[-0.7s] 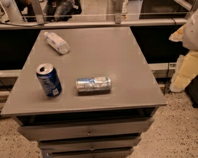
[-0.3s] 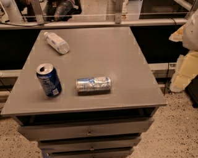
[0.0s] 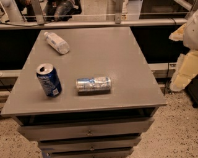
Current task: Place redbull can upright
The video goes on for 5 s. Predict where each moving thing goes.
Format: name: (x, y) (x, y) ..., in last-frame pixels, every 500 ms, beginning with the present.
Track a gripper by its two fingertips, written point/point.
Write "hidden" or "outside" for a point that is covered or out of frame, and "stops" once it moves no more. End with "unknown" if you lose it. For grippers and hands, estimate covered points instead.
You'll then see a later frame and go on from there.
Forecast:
silver and blue Red Bull can: (94, 85) (94, 85) (94, 85) (94, 85) (94, 85) (94, 85) (94, 84) (95, 82) (94, 76) (92, 65) (89, 61)
robot gripper with yellow fingers: (174, 89)/(170, 37) (143, 92)/(143, 41) (113, 96)/(115, 46) (87, 100)/(92, 52) (79, 102)/(84, 59) (79, 102)/(83, 63) (80, 97)/(84, 72) (82, 90)/(84, 76) (80, 83)/(83, 69) (76, 70)/(79, 57) (75, 62)/(78, 49)

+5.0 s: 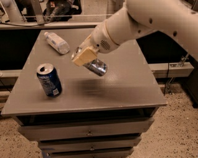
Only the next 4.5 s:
silver and blue Red Bull can: (89, 61) (85, 63) (85, 65) (87, 69) (90, 73) (91, 76) (91, 77) (92, 77) (93, 78) (94, 80)
robot gripper with yellow fingers: (75, 62)/(78, 49) (72, 58)/(76, 47) (74, 59)/(78, 48) (78, 62)/(81, 52) (82, 64)/(85, 55) (83, 68)/(86, 58) (84, 70)/(87, 59) (85, 71)/(88, 59) (84, 77)/(94, 57) (86, 88)/(103, 55)

